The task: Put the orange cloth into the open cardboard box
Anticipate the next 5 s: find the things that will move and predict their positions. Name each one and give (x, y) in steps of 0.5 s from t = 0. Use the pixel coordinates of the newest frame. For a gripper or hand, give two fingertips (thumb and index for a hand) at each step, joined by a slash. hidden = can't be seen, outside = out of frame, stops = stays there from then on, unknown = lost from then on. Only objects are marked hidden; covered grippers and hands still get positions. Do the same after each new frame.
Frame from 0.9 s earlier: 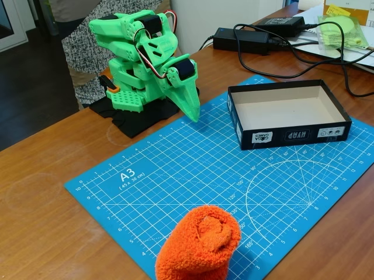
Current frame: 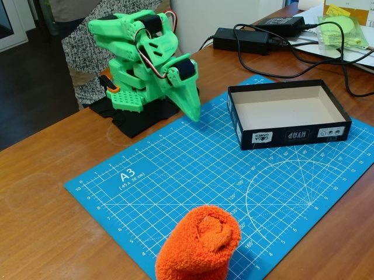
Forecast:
orange cloth: (198, 247) (198, 247) (198, 247) (198, 247) (198, 247) (198, 247) (198, 247) (195, 249) (185, 250) (212, 178) (260, 118)
gripper: (198, 120)/(198, 120) (198, 120)/(198, 120) (190, 95)/(201, 87) (178, 113)/(220, 106) (161, 158)/(215, 153) (176, 186)/(229, 182) (176, 207)/(226, 206) (173, 223)/(222, 224) (176, 244)/(189, 246) (191, 192)/(192, 192) (295, 64)/(297, 63)

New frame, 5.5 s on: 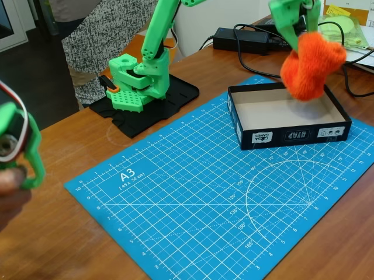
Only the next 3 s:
orange cloth: (311, 66) (288, 110) (299, 108) stops
human hand: (22, 174)/(25, 168) (49, 225)/(53, 219) (1, 142)/(11, 142) outside outside outside outside
gripper: (307, 56)/(308, 55) (281, 107)/(282, 107) (282, 85)/(309, 82) (262, 30)/(275, 20) (206, 100)/(210, 97) (201, 116)/(201, 116) (201, 116)/(201, 116)

